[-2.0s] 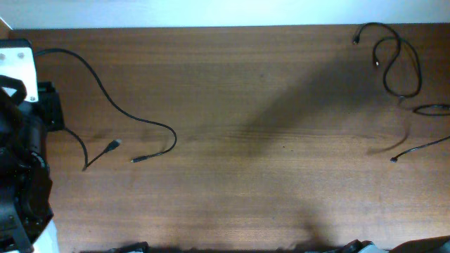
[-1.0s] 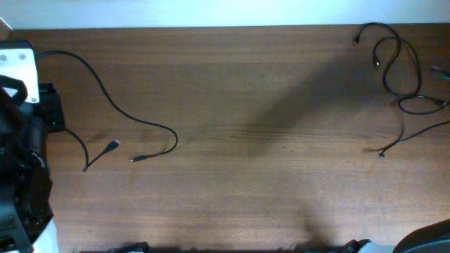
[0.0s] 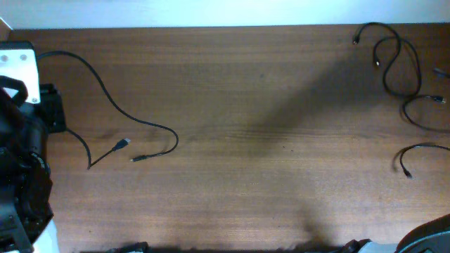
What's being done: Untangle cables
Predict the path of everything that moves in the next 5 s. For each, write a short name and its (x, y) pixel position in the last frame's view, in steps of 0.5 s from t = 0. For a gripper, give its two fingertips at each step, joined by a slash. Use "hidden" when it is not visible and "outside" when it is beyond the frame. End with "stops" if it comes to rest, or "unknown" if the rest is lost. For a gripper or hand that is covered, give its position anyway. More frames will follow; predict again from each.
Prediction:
long black cable: (105, 116) (112, 116) (153, 109) (210, 111) (266, 112) (279, 121) stops
short black cable: (429, 133) (432, 144) stops
robot's left gripper: (27, 84)/(27, 84) (41, 80)/(41, 80) (120, 57)/(120, 57) (230, 23)/(230, 23) (265, 49)/(265, 49) (247, 33)/(280, 64) (197, 13)/(243, 48) (180, 15)/(227, 48) (178, 17)/(224, 50) stops
robot's right gripper: outside outside (405, 69)/outside (369, 78)/(410, 72) (358, 80)/(399, 70) (359, 80)/(400, 70) (293, 95)/(324, 76) (269, 132)/(292, 113) (250, 159)/(270, 136) (255, 175)/(274, 153) (258, 172)/(270, 159)

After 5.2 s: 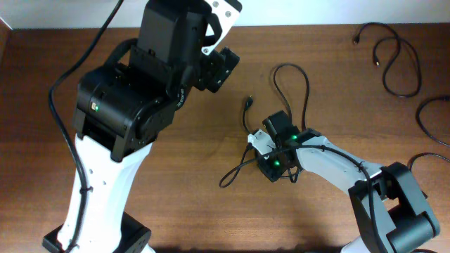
long black cable: (280, 123) (280, 121) (315, 79) (345, 78) (356, 96) (366, 110) (367, 117) (366, 123) stops
robot's left gripper: (176, 17)/(222, 50) (176, 18)/(222, 50) (175, 22)/(220, 55) (174, 24)/(219, 57) (174, 24)/(219, 57) (174, 24)/(219, 57) (174, 22)/(219, 55) (174, 22)/(219, 55) (172, 22)/(217, 55) (170, 31)/(213, 65) (170, 31)/(213, 65)
robot's right gripper: (264, 169)/(264, 169) (262, 162)/(262, 162) (310, 89)/(310, 89) (354, 86)/(354, 86) (354, 120)/(355, 120) (363, 135)/(363, 135) (346, 135)/(380, 137) (353, 75)/(392, 72) (359, 51)/(402, 40) (358, 51)/(401, 40) (356, 52)/(398, 42)

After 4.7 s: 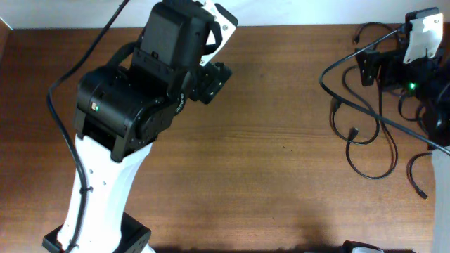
robot's left gripper: (170, 31)/(213, 65) (170, 31)/(213, 65) (169, 31)/(213, 64) (169, 31)/(213, 65) (169, 31)/(213, 65) (169, 31)/(213, 65) (167, 39)/(210, 73) outside/(214, 24) (108, 87)/(160, 91) (111, 149)/(143, 133) (110, 164)/(139, 147)
robot's right gripper: (357, 51)/(399, 41) (357, 51)/(399, 41) (363, 101)/(416, 93) (340, 143)/(382, 141) (326, 153)/(364, 150) stops

